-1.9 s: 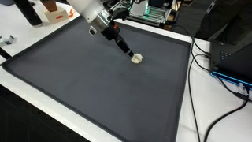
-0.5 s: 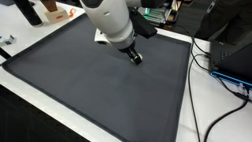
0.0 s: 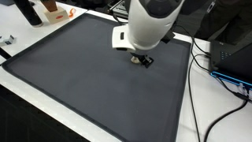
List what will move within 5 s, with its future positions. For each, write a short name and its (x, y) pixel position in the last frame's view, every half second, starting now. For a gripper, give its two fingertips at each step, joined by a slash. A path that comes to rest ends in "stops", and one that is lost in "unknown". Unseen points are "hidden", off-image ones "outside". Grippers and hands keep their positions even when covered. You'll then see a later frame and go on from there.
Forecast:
gripper: (129, 50)/(141, 63) (132, 52)/(145, 65) (133, 57)/(147, 67) (133, 61)/(147, 69) (134, 58)/(149, 65) (136, 56)/(151, 61) (135, 55)/(150, 58) (135, 52)/(152, 52) (136, 42)/(155, 38) (135, 35)/(154, 30) (134, 40)/(152, 35)

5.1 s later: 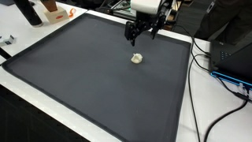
gripper: (133, 45)/(150, 39) (132, 56)/(147, 49) (135, 57)/(144, 54) (139, 57)/(140, 56) (139, 57)/(140, 57) (139, 59)/(140, 59) (136, 60)/(144, 57) (132, 59)/(149, 53) (132, 53)/(150, 45) (128, 48)/(144, 40) (127, 46)/(140, 40)

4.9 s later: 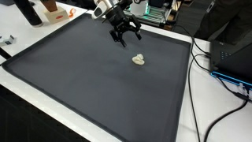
gripper: (126, 47)/(140, 40) (129, 46)/(141, 41) (131, 46)/(141, 45) (130, 47)/(138, 49) (128, 49)/(135, 54) (126, 52)/(132, 59) (125, 52)/(132, 62) (125, 51)/(134, 63) (127, 52)/(137, 64) (127, 53)/(139, 66) (130, 54)/(142, 67)

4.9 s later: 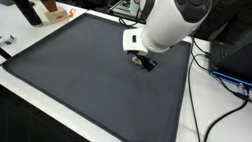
gripper: (129, 54)/(141, 67) (132, 55)/(145, 67) (133, 56)/(147, 67) (136, 57)/(150, 65) (137, 55)/(152, 61) (139, 53)/(155, 56) (140, 49)/(157, 50) (141, 41)/(160, 39) (139, 30)/(162, 28) (139, 27)/(162, 24) (137, 35)/(159, 32)

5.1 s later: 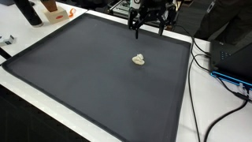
gripper: (137, 38)/(158, 35) (135, 52)/(153, 49) (131, 56)/(148, 54) (134, 59)/(144, 57) (138, 60)/(140, 59) (138, 60)/(140, 60) (139, 61)/(140, 60) (135, 61)/(145, 59) (134, 59)/(151, 56) (136, 48)/(156, 46) (133, 39)/(153, 36)

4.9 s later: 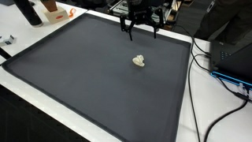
gripper: (133, 40)/(154, 38) (134, 38)/(151, 36) (132, 39)/(145, 40) (133, 40)/(143, 43) (135, 44)/(142, 47) (136, 46)/(142, 50) (135, 47)/(138, 51) (131, 49)/(134, 52) (128, 50)/(133, 53) (126, 51)/(133, 54) (122, 52)/(132, 55)

